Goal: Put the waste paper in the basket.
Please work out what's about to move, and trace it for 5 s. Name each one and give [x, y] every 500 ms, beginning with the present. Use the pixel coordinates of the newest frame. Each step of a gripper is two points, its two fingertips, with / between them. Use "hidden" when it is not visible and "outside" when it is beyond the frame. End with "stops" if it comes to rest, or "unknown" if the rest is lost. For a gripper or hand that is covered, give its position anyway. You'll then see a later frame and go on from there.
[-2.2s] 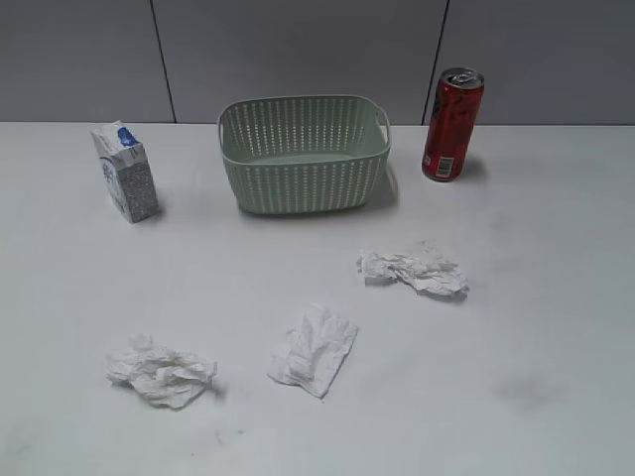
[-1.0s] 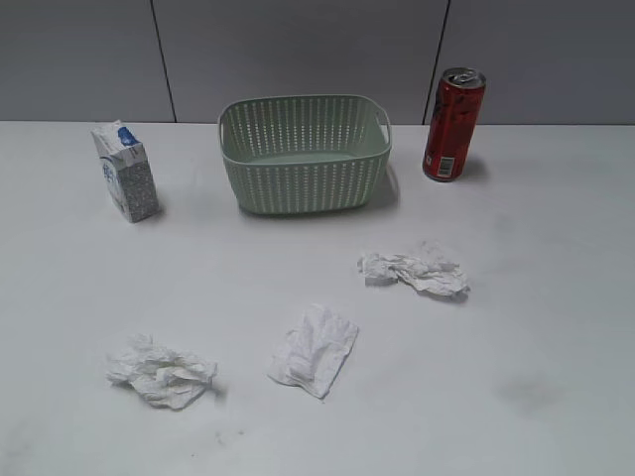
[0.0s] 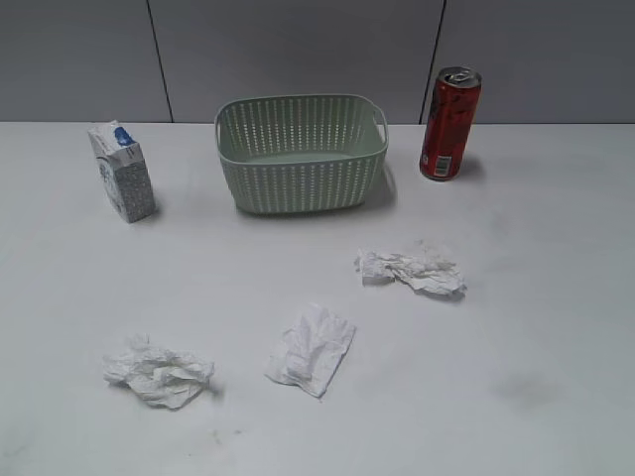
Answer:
twisted white tissue: [413, 272] [413, 272] [413, 272] [412, 272] [412, 271] [417, 270] [374, 160] [357, 125] [354, 127] [352, 129] [349, 132]
robot's right gripper: outside outside [539, 238]/[594, 217] [420, 249]/[462, 229] [402, 271]/[436, 255] [417, 269]/[418, 269] [375, 174]/[376, 174] [352, 50]/[353, 50] [315, 126]/[359, 111] [315, 141]/[349, 129] [369, 239]/[398, 226]

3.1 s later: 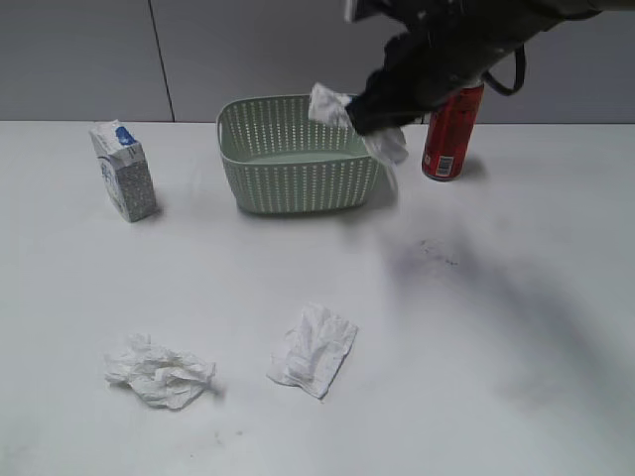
twisted white tissue: [359, 123] [356, 125] [354, 128] [351, 130] [348, 132] [345, 134] [343, 137] [340, 139] [337, 141] [335, 143] [332, 146]
robot's right gripper: [358, 115]/[359, 114] [347, 81]/[349, 80] [313, 121]/[358, 106] [323, 179]/[353, 167] [381, 228]/[411, 214] [456, 212]/[491, 192] [428, 262]/[463, 244] [270, 306]/[305, 288] [246, 354]/[280, 342] [243, 332]/[277, 319] [350, 134]/[384, 115]

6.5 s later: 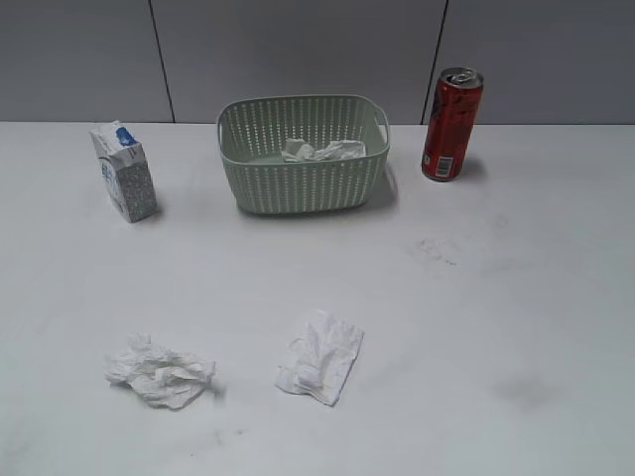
folded white tissue: [321, 359] [321, 359] [321, 359] [321, 359] [321, 359] [321, 359] [321, 359] [310, 300] [293, 214] [276, 128] [281, 111]
robot's right gripper: outside outside outside outside outside [492, 196]/[533, 186] [334, 349]/[364, 316] [304, 384]/[332, 348] [311, 356]/[313, 354] [269, 177]/[269, 177] [283, 47]/[283, 47]

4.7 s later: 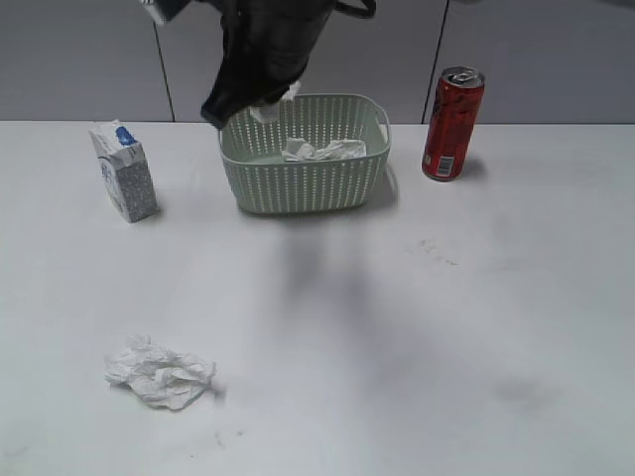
folded white tissue: [270, 97] [288, 119] [305, 140] [319, 158] stops
crumpled white tissue: [160, 373] [160, 373] [160, 373] [160, 373] [160, 373] [160, 373] [160, 373] [160, 373] [160, 373] [168, 343] [176, 313]
robot's left gripper: outside outside outside outside outside outside outside outside [93, 256]/[122, 308] [149, 327]/[171, 371] [149, 363]/[165, 402]
robot's right gripper: [253, 89]/[253, 89] [298, 90]/[306, 83] [285, 129]/[326, 103] [360, 123]/[406, 97] [470, 90]/[523, 76] outside outside outside outside stops

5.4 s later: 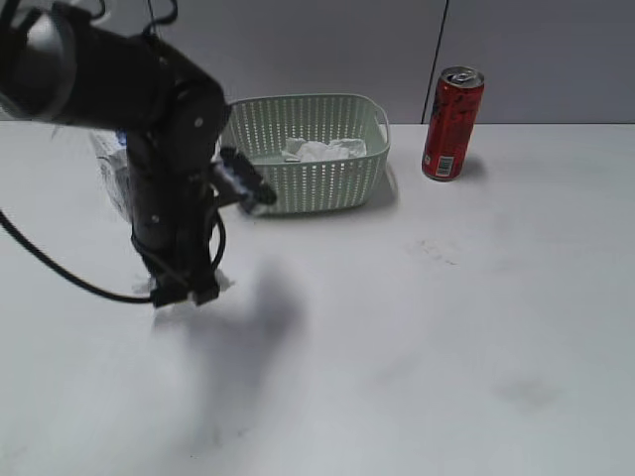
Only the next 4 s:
crumpled white tissue: [183, 289] [240, 199] [298, 109] [316, 108] [321, 134] [325, 158] stops
robot's left gripper: [176, 291]/[177, 293] [299, 26]/[301, 28] [314, 72]/[316, 74] [269, 53]/[307, 81] [120, 23]/[169, 48] outside outside outside outside

